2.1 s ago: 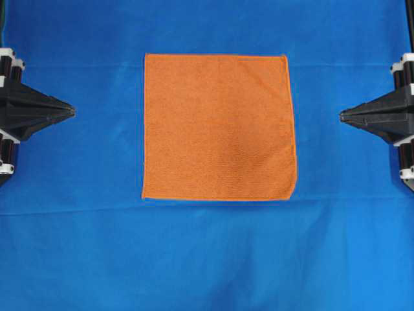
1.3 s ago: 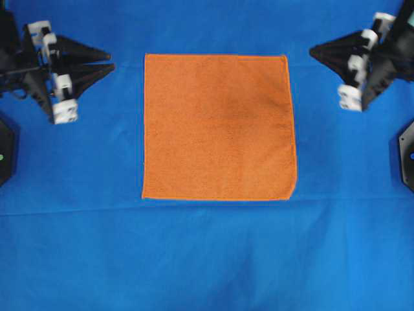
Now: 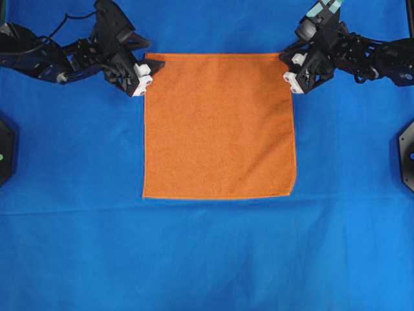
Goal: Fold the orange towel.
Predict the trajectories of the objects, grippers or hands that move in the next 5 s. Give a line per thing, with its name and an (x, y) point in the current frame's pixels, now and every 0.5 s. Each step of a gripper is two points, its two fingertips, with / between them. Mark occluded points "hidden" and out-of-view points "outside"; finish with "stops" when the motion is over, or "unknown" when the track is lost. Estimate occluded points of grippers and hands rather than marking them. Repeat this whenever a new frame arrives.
orange towel: (219, 126) (219, 126) (221, 118) (221, 133) (221, 149) (221, 159) (221, 160) (221, 161) (221, 161) (221, 158) (221, 153)
robot's left gripper: (149, 46)/(164, 67) (157, 59)/(158, 62) (157, 46)/(159, 48) (158, 67)/(159, 70) (153, 139)/(153, 142) (158, 177)/(158, 180) (160, 166)/(158, 188) (157, 142)/(158, 173) (158, 122)/(161, 152) (154, 117)/(158, 143) (153, 130)/(153, 133)
robot's right gripper: (279, 61)/(291, 47) (282, 58)/(289, 50) (285, 45)/(292, 37) (286, 63)/(293, 54) (289, 134)/(293, 124) (291, 167)/(294, 156) (287, 171)/(290, 154) (284, 167)/(292, 132) (286, 140)/(297, 108) (283, 138)/(295, 107) (286, 133)/(290, 123)

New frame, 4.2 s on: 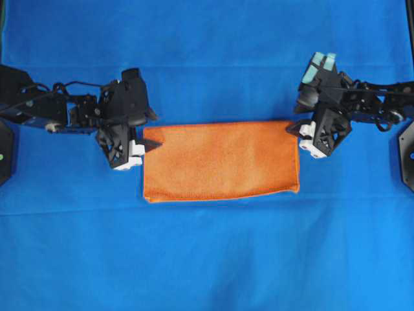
orange towel: (221, 161) (221, 156) (221, 151) (221, 145) (233, 135) (245, 126) (247, 115) (263, 110) (278, 116) (256, 121) (243, 122)
robot's left gripper: (157, 118)/(160, 146) (152, 125)/(154, 137) (153, 129)/(154, 132) (147, 117)/(147, 121) (142, 116)/(143, 119) (182, 167)/(181, 171) (235, 185)/(234, 190) (270, 191)/(269, 196) (292, 197)/(291, 201) (225, 193)/(225, 197) (218, 194)/(217, 198)
robot's right gripper: (284, 137)/(296, 106) (285, 135)/(292, 116) (286, 133)/(290, 122) (293, 123)/(296, 111) (295, 122)/(299, 109) (290, 66)/(296, 55) (260, 27)/(267, 15) (266, 18)/(273, 6) (284, 31)/(291, 20) (234, 40)/(239, 29) (224, 44)/(229, 32)

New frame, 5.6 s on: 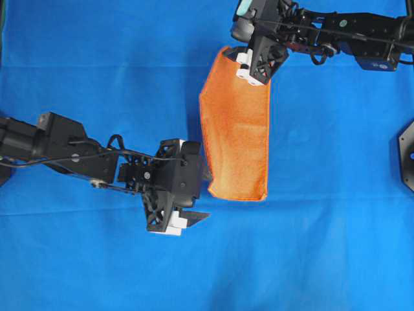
orange towel: (237, 126) (232, 135) (231, 131) (230, 127) (230, 126) (230, 126) (230, 125) (231, 123) (231, 125) (231, 141) (230, 157)
robot's left gripper: (213, 178)/(207, 217) (187, 160)/(180, 204) (137, 120)/(134, 164) (139, 116)/(137, 160) (182, 55)/(192, 93) (197, 44)/(209, 74) (199, 53)/(204, 64) (203, 63)/(204, 66) (202, 56)/(203, 59) (200, 85)/(201, 88) (193, 156)/(193, 160)
robot's right gripper: (221, 58)/(234, 22) (244, 82)/(255, 42) (293, 111)/(303, 70) (294, 112)/(303, 72) (272, 80)/(287, 45) (260, 76)/(275, 45) (257, 68)/(267, 48) (262, 68)/(267, 58) (261, 60)/(267, 49) (261, 91)/(265, 80) (265, 157)/(267, 145)

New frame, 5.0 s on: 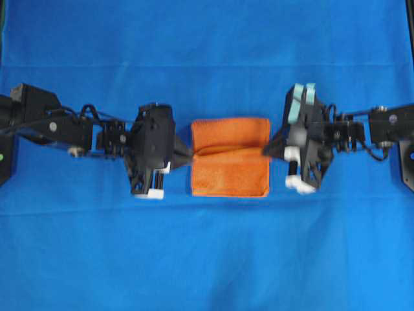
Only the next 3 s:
robot's left gripper: (193, 156)/(193, 159) (194, 170)/(193, 173) (195, 170)/(190, 198) (185, 158)/(179, 190) (125, 126)/(120, 163) (74, 119)/(69, 156) (69, 122)/(64, 157)
robot's right gripper: (265, 157)/(267, 144) (264, 173)/(266, 161) (259, 195)/(263, 163) (264, 192)/(266, 153) (302, 172)/(301, 128) (344, 163)/(341, 120) (344, 163)/(342, 122)

